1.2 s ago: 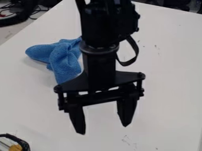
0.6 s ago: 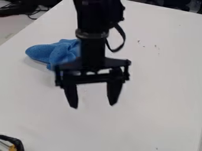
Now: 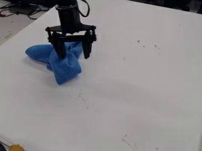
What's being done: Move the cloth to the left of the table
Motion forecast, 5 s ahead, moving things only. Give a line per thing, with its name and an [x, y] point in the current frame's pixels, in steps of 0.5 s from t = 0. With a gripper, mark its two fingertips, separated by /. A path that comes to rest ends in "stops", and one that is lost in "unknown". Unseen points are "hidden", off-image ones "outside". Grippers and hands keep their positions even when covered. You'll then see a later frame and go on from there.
blue cloth: [60, 57] [60, 57] [60, 58] [60, 59] [60, 60] [72, 69] [82, 84] [85, 104] [85, 109] stops
black robot gripper: [63, 58]/[86, 58] [49, 51]/[69, 52] [49, 55]/[69, 58] [50, 62]/[71, 64] [52, 65]/[74, 67] [66, 75]/[88, 77] [75, 93]/[100, 94] [77, 115]/[105, 116] [79, 112]/[108, 111] [82, 101]/[111, 100] [85, 90]/[114, 88]

